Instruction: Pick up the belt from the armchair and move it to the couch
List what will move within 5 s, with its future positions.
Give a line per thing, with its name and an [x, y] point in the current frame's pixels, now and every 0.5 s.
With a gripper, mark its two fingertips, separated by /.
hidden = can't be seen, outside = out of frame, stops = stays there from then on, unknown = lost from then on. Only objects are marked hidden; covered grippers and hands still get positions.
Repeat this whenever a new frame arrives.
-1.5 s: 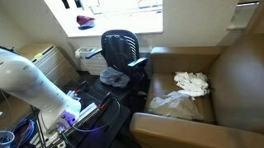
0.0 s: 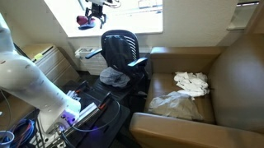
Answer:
brown leather belt: [120, 73] [120, 73] [120, 73] [120, 73] [120, 73] [120, 73] [120, 73] [120, 73] [119, 73] [118, 67] [115, 66]
gripper: [101, 29]/[90, 25] [103, 54]/[96, 50] [102, 56]/[98, 53] [101, 64]/[99, 62] [106, 63]/[105, 62] [108, 62]/[107, 60] [113, 59]/[114, 57] [114, 62]/[114, 60] [115, 63]/[115, 62] [112, 55]/[112, 55] [105, 48]/[105, 47]

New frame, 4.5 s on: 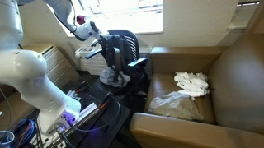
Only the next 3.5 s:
brown leather belt: [118, 67] [115, 66] [113, 65] [111, 62] [117, 75] [131, 75] [146, 76] [157, 76]
gripper: [113, 56]/[113, 56] [105, 48]/[105, 48] [108, 46]/[108, 46] [110, 44]/[110, 43] [117, 52]/[118, 52] [137, 51]/[138, 51] [153, 58]/[154, 57] [190, 70]/[192, 70]

